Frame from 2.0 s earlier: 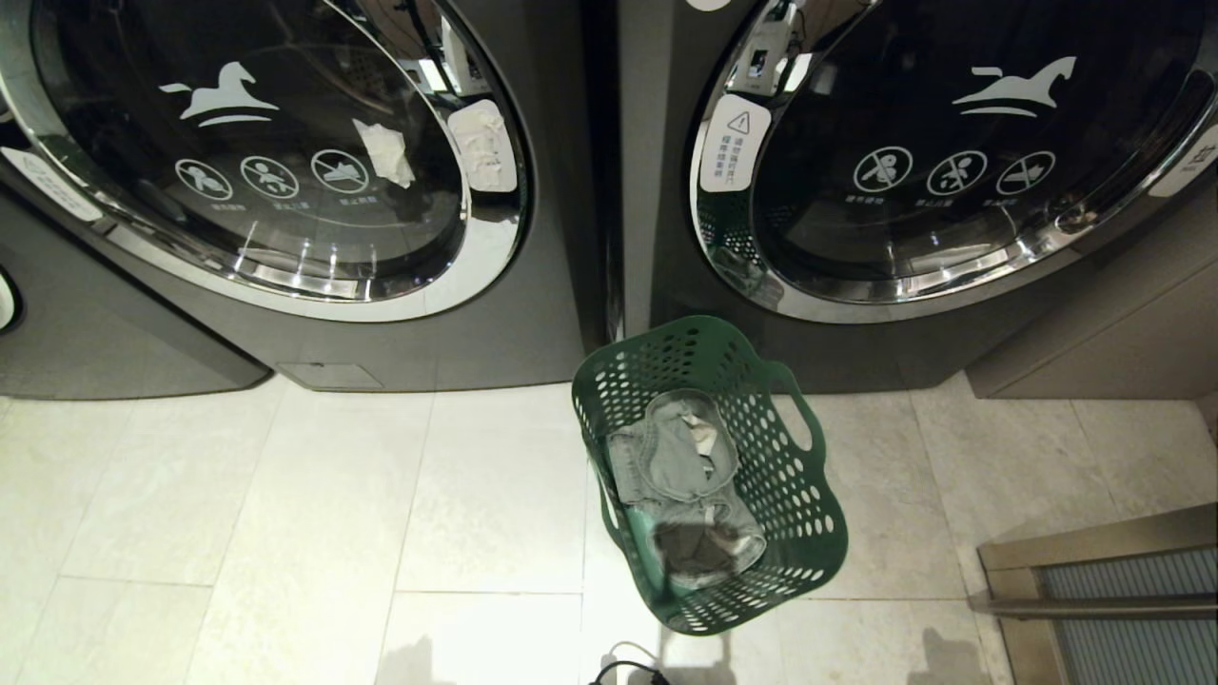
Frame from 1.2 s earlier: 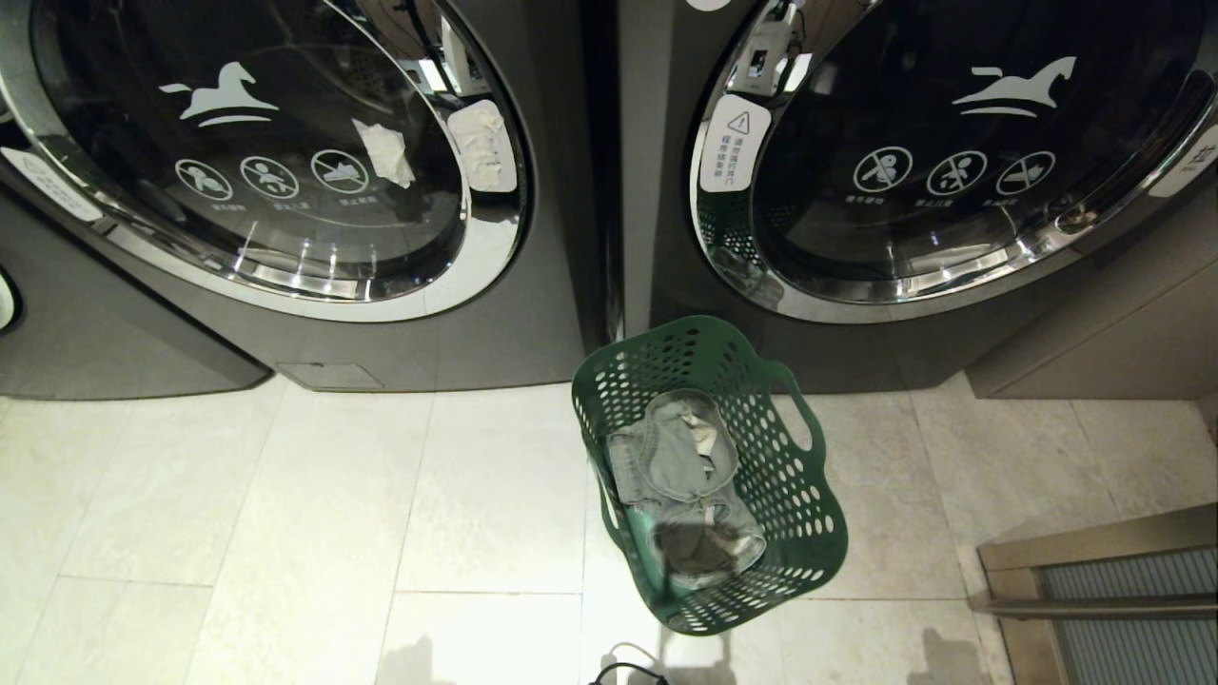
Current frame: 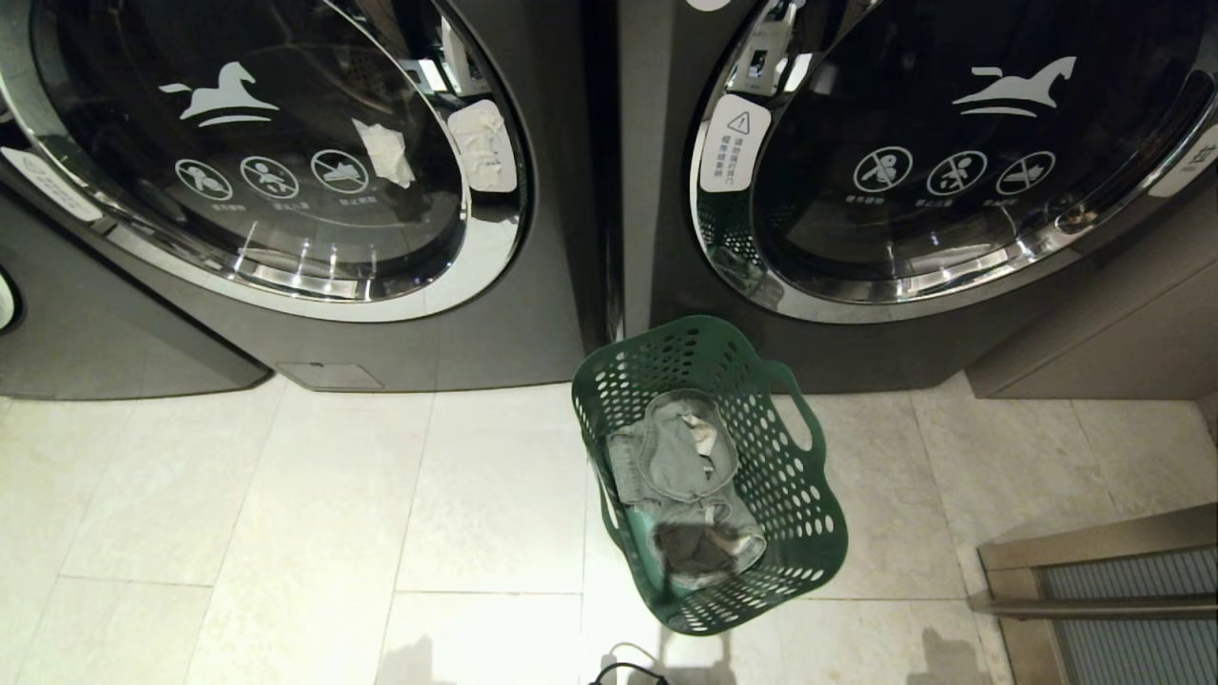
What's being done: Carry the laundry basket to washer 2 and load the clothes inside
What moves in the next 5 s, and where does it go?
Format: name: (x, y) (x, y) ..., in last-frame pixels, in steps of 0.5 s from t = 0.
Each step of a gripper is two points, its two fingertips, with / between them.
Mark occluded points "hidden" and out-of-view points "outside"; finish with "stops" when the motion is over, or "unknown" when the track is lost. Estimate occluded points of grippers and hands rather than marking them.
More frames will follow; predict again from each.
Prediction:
robot's left gripper: outside outside outside outside outside (249, 287)/(251, 286) (365, 257)/(408, 254) (367, 193)/(437, 209) (378, 175)/(456, 202) (413, 163)/(488, 190) (438, 155)/(510, 181)

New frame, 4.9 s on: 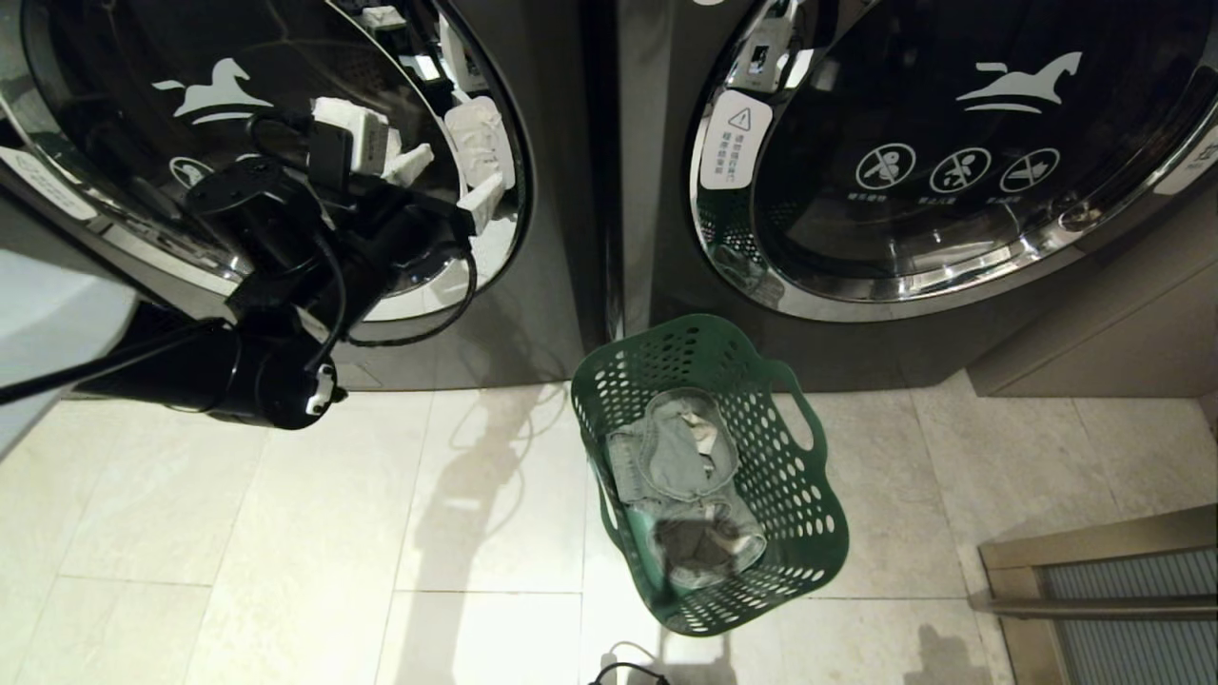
robot's left gripper: (431, 156)/(505, 182) (451, 158)/(518, 183) (465, 158)/(520, 188) (449, 146)/(506, 175) (424, 143)/(485, 169) (406, 131)/(471, 154) (396, 134)/(464, 156) (444, 141)/(510, 162) (461, 151)/(525, 172) (457, 150)/(523, 172) (460, 136)/(525, 158)

